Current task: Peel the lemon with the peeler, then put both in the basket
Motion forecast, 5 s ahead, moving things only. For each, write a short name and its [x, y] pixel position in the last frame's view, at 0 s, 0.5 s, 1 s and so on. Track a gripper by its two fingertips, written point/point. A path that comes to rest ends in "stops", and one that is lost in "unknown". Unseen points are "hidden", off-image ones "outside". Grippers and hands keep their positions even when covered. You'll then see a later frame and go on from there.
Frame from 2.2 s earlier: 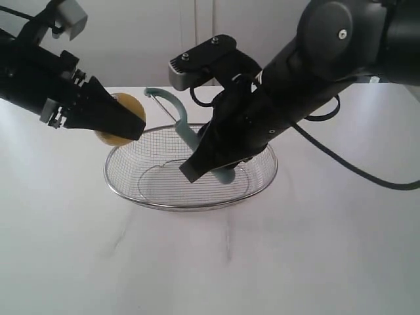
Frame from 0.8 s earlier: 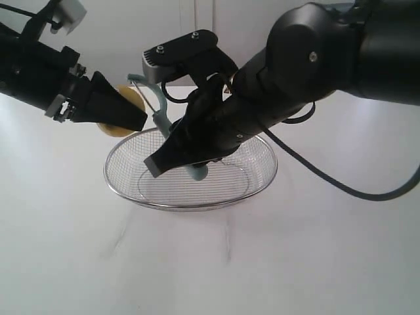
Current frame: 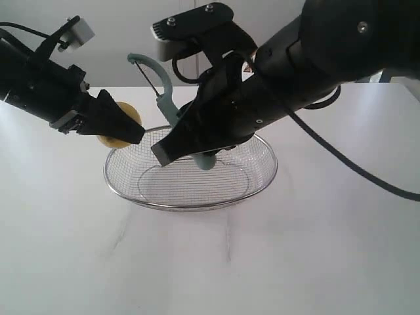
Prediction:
yellow lemon: [119, 125] [118, 127] [119, 126] [119, 124] [119, 124] [122, 124] [129, 123] [131, 119] stops
teal peeler: [172, 112] [191, 105] [179, 116] [166, 128] [165, 105] [177, 87] [201, 110] [187, 122] [174, 113] [206, 63] [246, 88]
robot's left gripper: [124, 137]/[146, 136] [124, 139]/[145, 138] [124, 138]/[146, 137] [125, 137]/[147, 135] [125, 137]/[147, 135] [125, 138]/[147, 136] [142, 134]/[151, 140] [143, 128]/[153, 134] stops
robot's right gripper: [177, 145]/[194, 135] [198, 136]/[213, 124] [177, 167]/[192, 157] [166, 169]/[181, 159] [164, 143]/[181, 133] [192, 100]/[211, 88] [215, 140]/[231, 128] [182, 162]/[198, 152] [174, 149]/[191, 137] [199, 97]/[219, 86] [253, 129]/[273, 116]

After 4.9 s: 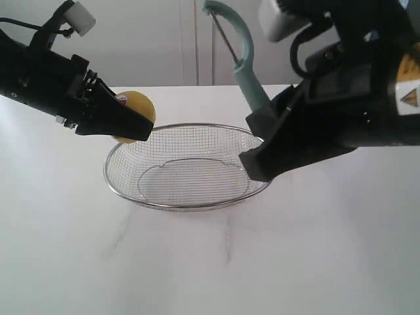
teal peeler: [251, 83] [212, 115] [185, 128] [178, 129] [180, 126] [179, 123] [175, 121] [174, 98] [215, 66] [264, 58] [254, 68]
robot's right gripper: [254, 126]/[274, 113] [206, 165]/[222, 154] [188, 156]/[204, 146] [177, 163]/[195, 153] [177, 148]/[195, 139] [181, 168]/[198, 158] [174, 155]/[192, 145] [170, 160]/[189, 149] [192, 73]/[216, 63] [266, 83]/[287, 73] [257, 94]/[273, 89]

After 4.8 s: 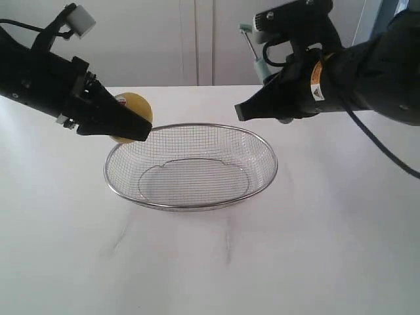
yellow lemon: [129, 117] [129, 118] [129, 118] [129, 118] [129, 117] [129, 117] [129, 117] [128, 115] [122, 99] [131, 93] [143, 114]
teal peeler: [266, 73] [241, 62] [234, 103] [230, 146] [222, 168] [207, 175] [195, 178] stops
robot's left gripper: [139, 127]/[152, 132] [139, 127]/[152, 133] [139, 127]/[152, 133] [139, 127]/[152, 133] [138, 126]/[152, 132] [138, 126]/[152, 132] [138, 126]/[152, 132] [138, 126]/[152, 131] [128, 113]/[148, 122] [138, 90]/[164, 95] [123, 123]/[152, 137]
robot's right gripper: [264, 99]/[281, 92] [239, 85]/[254, 80] [232, 126]/[245, 122] [228, 171]/[240, 168] [228, 182]/[240, 180] [220, 175]/[243, 170] [226, 113]/[250, 105] [298, 70]/[298, 70] [331, 104]/[331, 104] [331, 100]/[331, 100] [331, 100]/[331, 100]

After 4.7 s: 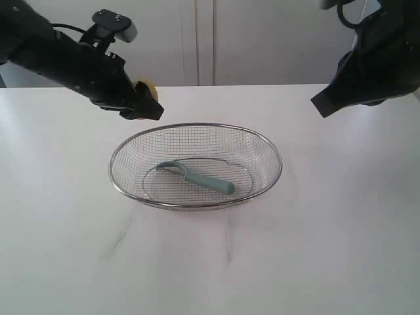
yellow lemon: [141, 100] [144, 123] [147, 143] [148, 153] [148, 157] [147, 165] [150, 163] [154, 166] stops
robot's left gripper: [136, 103]/[164, 115] [135, 131]/[163, 146] [143, 144]/[171, 157] [144, 157]/[171, 170] [144, 157]/[171, 170] [143, 156]/[173, 171] [144, 149]/[177, 162] [132, 101]/[147, 107] [100, 73]/[102, 74] outside outside

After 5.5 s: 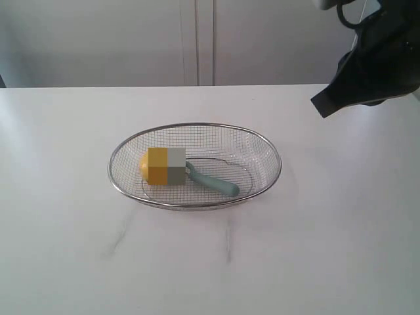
robot's right gripper: [331, 100]/[331, 100] [331, 100]/[331, 100] [331, 100]/[331, 100] [331, 100]/[331, 100] [331, 100]/[331, 100] [331, 100]/[331, 100] [331, 100]/[331, 100] [331, 100]/[331, 100] [331, 100]/[331, 100] [350, 83]/[350, 83] outside

